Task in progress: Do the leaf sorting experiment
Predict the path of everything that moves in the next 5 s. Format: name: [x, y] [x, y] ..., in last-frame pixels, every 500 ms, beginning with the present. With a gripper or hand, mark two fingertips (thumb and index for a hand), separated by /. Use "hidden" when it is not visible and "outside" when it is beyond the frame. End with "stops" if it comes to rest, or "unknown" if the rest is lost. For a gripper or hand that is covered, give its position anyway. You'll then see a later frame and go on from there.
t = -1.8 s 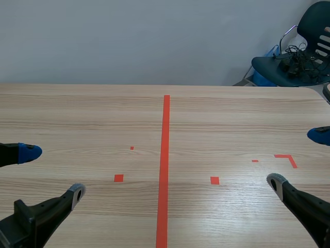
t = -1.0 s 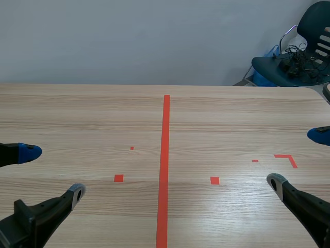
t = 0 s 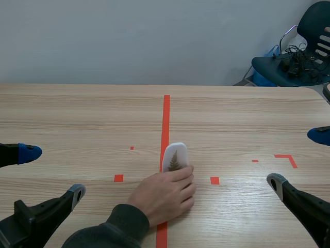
white fern card with red base: [175, 162] [175, 162] [175, 162] [175, 162] [177, 163] [180, 164] [88, 151] [13, 140] [10, 142] [11, 146] [12, 149]
human hand: [166, 176]/[192, 168] [112, 240]/[134, 237] outside outside outside outside outside outside outside outside [160, 141]/[170, 149]
robot's left gripper: [47, 158]/[84, 191] [47, 158]/[84, 191] [78, 172]/[109, 205] [145, 166]/[171, 198] [172, 161]/[187, 177] [182, 167]/[182, 168] [94, 116]/[95, 116] [13, 146]/[13, 146] [10, 142]/[13, 142] outside/[18, 131] [33, 70]/[59, 95]
robot's right gripper: [272, 170]/[308, 131] [272, 170]/[308, 131] [272, 169]/[308, 130] [272, 169]/[309, 130] [272, 169]/[309, 130] [272, 169]/[309, 130] [272, 168]/[309, 130] [272, 168]/[309, 130] [272, 167]/[309, 129] [272, 167]/[309, 129] [299, 137]/outside

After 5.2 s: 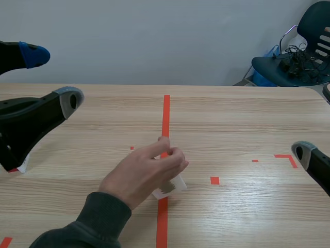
white fern card with yellow base: [167, 178] [166, 178] [164, 177] [163, 177] [164, 177] [167, 178] [55, 154] [21, 172] stops
white card with round leaf: hidden hidden hidden hidden hidden hidden hidden hidden hidden [148, 183] [161, 182]
human hand: [160, 141]/[170, 149] outside outside outside outside outside outside outside outside [126, 188]/[165, 179] outside
robot's left gripper: [52, 62]/[81, 97] [55, 74]/[84, 108] [92, 149]/[114, 189] [135, 165]/[161, 195] [158, 169]/[168, 178] [166, 174]/[167, 174] [54, 149]/[54, 149] [20, 165]/[21, 165] outside/[3, 114] [20, 59]/[55, 78] [87, 100]/[117, 128]

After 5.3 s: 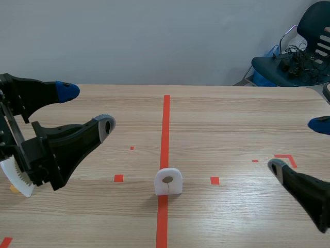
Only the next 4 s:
white card with round leaf: [168, 182] [168, 182] [168, 182] [217, 156] [285, 138] [326, 148] [329, 164] [329, 170] [329, 171]
robot's left gripper: [83, 97]/[114, 124] [81, 94]/[111, 121] [74, 89]/[105, 115] [71, 86]/[102, 112] stops
robot's right gripper: [270, 157]/[306, 122] [191, 188]/[217, 154] [146, 200]/[173, 168] [165, 184]/[167, 181] [283, 131]/[287, 130] outside outside outside [322, 82]/outside

